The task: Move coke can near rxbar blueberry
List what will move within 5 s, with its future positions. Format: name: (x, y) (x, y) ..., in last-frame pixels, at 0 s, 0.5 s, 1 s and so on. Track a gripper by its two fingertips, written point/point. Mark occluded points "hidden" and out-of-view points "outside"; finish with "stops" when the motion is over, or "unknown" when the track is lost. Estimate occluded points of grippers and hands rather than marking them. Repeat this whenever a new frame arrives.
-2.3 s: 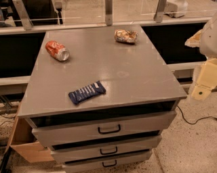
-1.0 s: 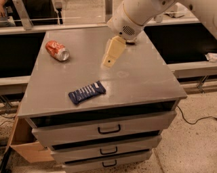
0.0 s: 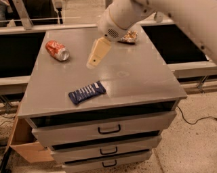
red coke can: (57, 51) (57, 51) (57, 51) (57, 51) (57, 51) (57, 51) (56, 51) (54, 48) (51, 42) (51, 40) (55, 44)
robot gripper: (90, 67)/(97, 25) (77, 63)/(87, 27) (65, 60)/(77, 28) (56, 57)/(70, 29) (53, 55)/(66, 31) (49, 56)/(63, 34) (49, 57)/(60, 39) (50, 55)/(57, 42) (49, 50)/(56, 37) (50, 48)/(56, 35) (55, 53)/(62, 39)

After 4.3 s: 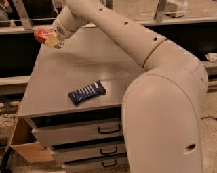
red coke can: (49, 38) (54, 43) (58, 47) (64, 52) (74, 57) (80, 63) (81, 67) (80, 71) (79, 72) stops
robot gripper: (48, 47)/(55, 33) (53, 52)/(60, 38) (58, 57)/(65, 42) (65, 61)/(72, 46) (74, 67)/(80, 51) (79, 71)/(85, 56) (80, 76)/(86, 60) (79, 79)/(86, 62) (75, 83)/(88, 59) (73, 85)/(90, 56) (76, 85)/(95, 57)

